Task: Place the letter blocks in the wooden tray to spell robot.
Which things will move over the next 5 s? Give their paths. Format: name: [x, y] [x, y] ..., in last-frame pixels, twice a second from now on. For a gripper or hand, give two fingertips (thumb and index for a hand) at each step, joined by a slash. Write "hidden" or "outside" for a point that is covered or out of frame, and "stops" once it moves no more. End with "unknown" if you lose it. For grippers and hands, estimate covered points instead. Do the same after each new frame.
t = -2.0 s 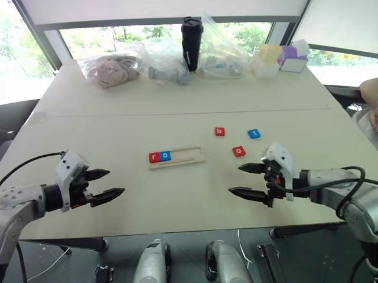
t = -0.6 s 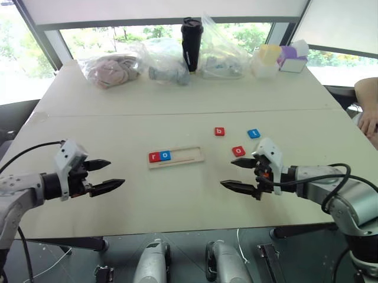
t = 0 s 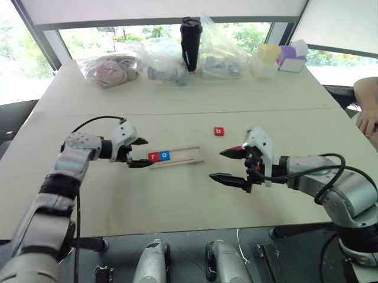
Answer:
wooden tray: [175, 157] [176, 157] [178, 161] [180, 163] [183, 165] [186, 168] [184, 168] [183, 168] [181, 168] [184, 167] [186, 167]
red letter r block: [154, 157] [154, 157] [157, 160] [159, 161] [162, 163] [165, 165] [164, 165] [163, 165] [162, 165] [164, 165] [165, 164]
blue letter o block: [165, 156] [165, 156] [169, 159] [172, 160] [175, 163] [178, 165] [177, 165] [176, 165] [174, 166] [176, 165] [178, 165]
red letter b block: [219, 131] [220, 131] [218, 133] [217, 133] [216, 133] [215, 133] [212, 133] [211, 133] [219, 138] [253, 162] [241, 171]
red letter o block: [238, 152] [238, 152] [237, 153] [236, 152] [235, 152] [234, 152] [231, 151] [230, 151] hidden [232, 151] [234, 151]
left gripper: [148, 143]/[155, 162] [158, 147]/[160, 168] [158, 152]/[160, 171] [157, 150]/[159, 170] [154, 146]/[157, 166] [152, 141]/[155, 162] [145, 140]/[153, 160] [140, 143]/[155, 162] [144, 143]/[159, 162] [149, 148]/[161, 169] [152, 148]/[164, 170]
right gripper: [219, 153]/[209, 175] [226, 157]/[212, 177] [225, 155]/[212, 175] [227, 154]/[213, 174] [230, 153]/[216, 171] [233, 151]/[219, 169] [228, 137]/[212, 149] [217, 129]/[202, 131] [224, 135]/[214, 138] [259, 160]/[247, 161] [248, 169]/[235, 171]
hand on the left: [357, 124]/[360, 133] [357, 124]/[360, 133] [355, 126]/[358, 135] [354, 126]/[357, 135] [353, 125]/[356, 134] [351, 124]/[355, 133] [347, 123]/[350, 132] [346, 122]/[348, 131] [343, 121]/[347, 130] [350, 121]/[353, 130] [352, 122]/[356, 130]

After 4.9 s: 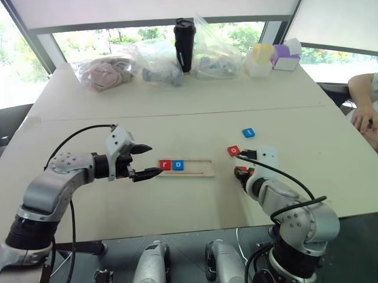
red letter b block: [241, 171] [242, 172] [242, 173] [243, 173] [240, 173] [201, 161] [195, 167] [191, 165] stops
left gripper: [152, 148]/[164, 169] [151, 149]/[162, 172] [149, 151]/[160, 174] [148, 152]/[157, 176] [147, 151]/[157, 175] [147, 154]/[156, 179] [151, 156]/[160, 181] [153, 156]/[163, 181] [154, 157]/[165, 181] [155, 155]/[165, 179] [155, 151]/[167, 174]
right gripper: [248, 169]/[235, 169] [246, 168]/[236, 176] [244, 166]/[237, 183] [242, 165]/[239, 186] [241, 167]/[237, 177] [201, 155]/[200, 167] [195, 160]/[194, 172] [189, 157]/[189, 170] [187, 154]/[187, 172] [201, 109]/[194, 127] [237, 130]/[220, 143]

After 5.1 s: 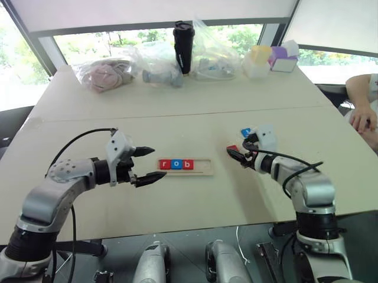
red letter o block: [233, 150] [233, 150] [236, 155] [244, 172] [243, 176] [242, 176] [242, 177] [228, 169] [205, 160] [198, 162] [202, 162]
left gripper: [155, 150]/[167, 173] [156, 152]/[168, 175] [156, 152]/[167, 175] [158, 154]/[168, 177] [157, 154]/[167, 177] [153, 155]/[162, 178] [150, 156]/[159, 179] [150, 155]/[160, 178] [151, 155]/[161, 178] stops
right gripper: [245, 139]/[226, 149] [239, 143]/[224, 153] [241, 150]/[230, 155] [253, 165]/[238, 169] [258, 158]/[239, 171] [248, 171]/[242, 196] [243, 166]/[239, 187] [229, 164]/[227, 176] [206, 154]/[205, 166] [199, 156]/[199, 168] [203, 155]/[202, 168]

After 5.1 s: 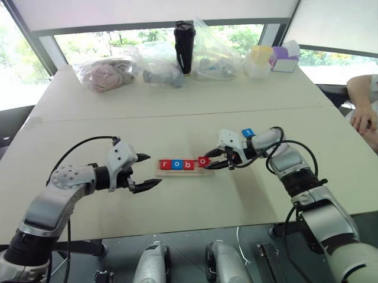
red letter o block: [203, 162] [198, 163] [199, 164] [201, 169] [200, 169] [201, 169] [200, 169] [199, 173] stops
right gripper: [204, 155]/[204, 167] [198, 157]/[199, 169] [196, 152]/[197, 168] [198, 136]/[197, 159] [208, 140]/[204, 164] [207, 139]/[202, 162] [206, 140]/[201, 163] [202, 142]/[197, 166] [212, 140]/[206, 159] [233, 134]/[222, 147] [253, 128]/[239, 134]
hand on the left: [351, 122]/[355, 131] [350, 121]/[354, 130] [354, 119]/[357, 125] [359, 113]/[363, 119] [361, 112]/[367, 118] [362, 113]/[369, 119] [362, 113]/[369, 120] [363, 114]/[369, 120] [361, 108]/[365, 113] [359, 98]/[359, 100] [356, 88]/[353, 87]
hand on the right: [367, 130]/[362, 134] [366, 129]/[361, 134] [359, 130]/[355, 128] [359, 128]/[354, 125] [357, 126]/[351, 123] [358, 127]/[352, 124] [357, 126]/[352, 124] [357, 126]/[352, 124] [357, 127]/[352, 124] [358, 128]/[353, 125] [358, 130]/[354, 126]

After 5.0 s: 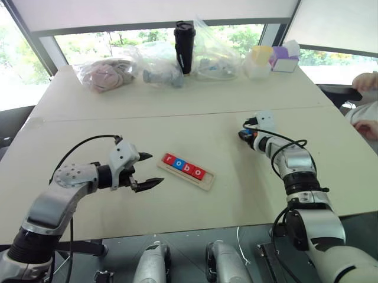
blue letter t block: [247, 133] [252, 144] [253, 165] [246, 173] [245, 173] [247, 174] [246, 172] [227, 173] [213, 176] [209, 177] [208, 176]
black smartphone: hidden hidden hidden hidden [324, 51] [366, 97] [370, 101] stops
left gripper: [153, 156]/[165, 179] [155, 155]/[166, 178] [158, 155]/[169, 178] [158, 154]/[169, 177] [159, 153]/[169, 176] [154, 160]/[159, 187] [159, 163]/[164, 190] [159, 163]/[164, 190] [162, 164]/[167, 191] stops
right gripper: [253, 128]/[239, 134] [257, 141]/[244, 144] [261, 161]/[245, 161] [258, 164]/[240, 170] [258, 162]/[246, 182] [249, 163]/[242, 184] [249, 168]/[245, 179] [232, 168]/[227, 180] [219, 171]/[213, 182] [215, 173]/[209, 184] [213, 169]/[205, 184]
hand on the left: [356, 88]/[353, 87] [315, 74]/[311, 73] outside outside [327, 55]/[319, 60] [361, 96]/[363, 110] [366, 104]/[364, 120] stops
hand on the right: [358, 130]/[354, 126] [358, 130]/[354, 126] [357, 128]/[352, 124] [358, 129]/[353, 124] [358, 129]/[353, 124] [364, 113]/[363, 119] [367, 113]/[367, 120] [368, 111]/[366, 118] stops

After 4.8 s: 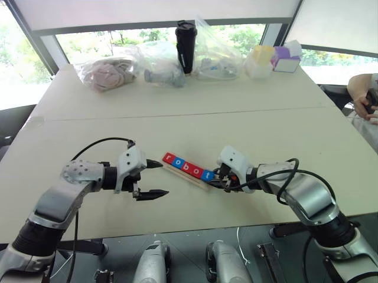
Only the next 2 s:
right gripper: [213, 171]/[206, 182] [213, 167]/[203, 187] [225, 146]/[210, 164] [224, 150]/[209, 168] [231, 141]/[216, 160]
hand on the right: [371, 107]/[367, 116] [368, 111]/[366, 117] [367, 112]/[366, 117] stops

